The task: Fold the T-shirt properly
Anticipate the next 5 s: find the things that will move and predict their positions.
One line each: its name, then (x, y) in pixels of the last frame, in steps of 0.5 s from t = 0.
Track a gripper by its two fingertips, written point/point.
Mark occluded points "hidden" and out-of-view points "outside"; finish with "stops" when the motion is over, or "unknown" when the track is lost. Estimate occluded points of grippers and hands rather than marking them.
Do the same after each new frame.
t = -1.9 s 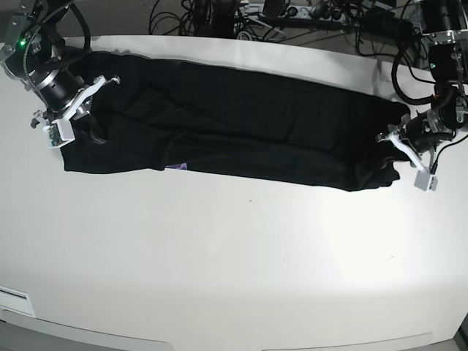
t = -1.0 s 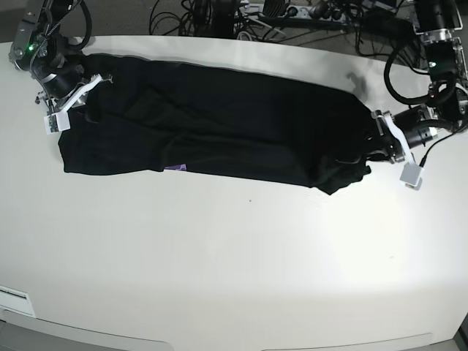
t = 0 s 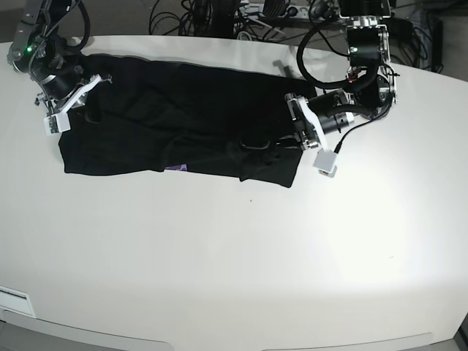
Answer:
black printed T-shirt: (183, 119) (183, 119) (183, 119) (183, 119) (183, 119) (183, 119) (183, 119) (182, 121) (190, 120) (195, 120) (199, 121)
robot's left gripper: (247, 148)/(245, 146) (249, 156)/(240, 141) (253, 154)/(253, 154) (276, 148)/(276, 147) (245, 105)/(245, 104) (223, 97)/(223, 96) (253, 135)/(253, 135) (254, 133)/(253, 133) (269, 132)/(269, 131) stops
robot's right gripper: (99, 119)/(98, 119) (102, 116)/(101, 116) (102, 119)/(101, 119) (102, 119)/(101, 119) (102, 119)/(101, 119) (102, 119)/(101, 119) (102, 120)/(101, 120) (101, 140)/(100, 141) (76, 137)/(52, 135) (94, 115)/(79, 111) (129, 114)/(127, 114)

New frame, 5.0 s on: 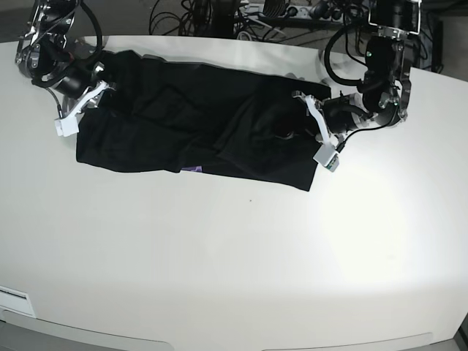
black printed T-shirt: (199, 121) (121, 129) (115, 144) (143, 145) (162, 146) (181, 142) (182, 143) (184, 144) (194, 157) (199, 168) (201, 171)
robot's left gripper: (272, 131)/(271, 131) (267, 154)/(265, 152) (267, 140)/(265, 137) (267, 138)/(265, 136) (267, 138)/(265, 136) (258, 136)/(258, 136) (183, 107)/(183, 106) (197, 102)/(197, 101) (237, 156)/(237, 155) (244, 188)/(243, 187) (204, 174)/(204, 174)
robot's right gripper: (129, 114)/(127, 114) (44, 138)/(41, 139) (86, 161)/(83, 162) (129, 156)/(126, 157) (222, 133)/(196, 159) (177, 203)/(176, 204) (130, 226)/(129, 227) (130, 189)/(129, 189) (146, 132)/(145, 132) (156, 129)/(155, 130) (167, 151)/(166, 152)

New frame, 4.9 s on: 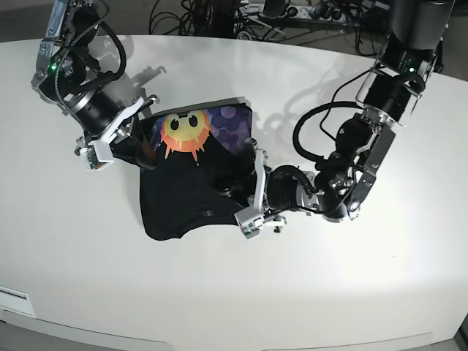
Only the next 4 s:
black printed T-shirt: (199, 170) (207, 175) (210, 177) (213, 179) (216, 181) stops
robot's left gripper: (211, 183)/(211, 183) (222, 189)/(222, 189) (229, 199)/(229, 199) (226, 194)/(226, 193) (285, 77)/(285, 77) outside outside (311, 22)/(310, 22) (273, 17)/(273, 17)
robot's right gripper: (158, 164)/(157, 164) (177, 129)/(176, 129) (176, 124)/(175, 125) (128, 132)/(127, 132) (119, 65)/(118, 66) (125, 3)/(124, 3) outside (162, 9)/(161, 9) (192, 1)/(191, 2)

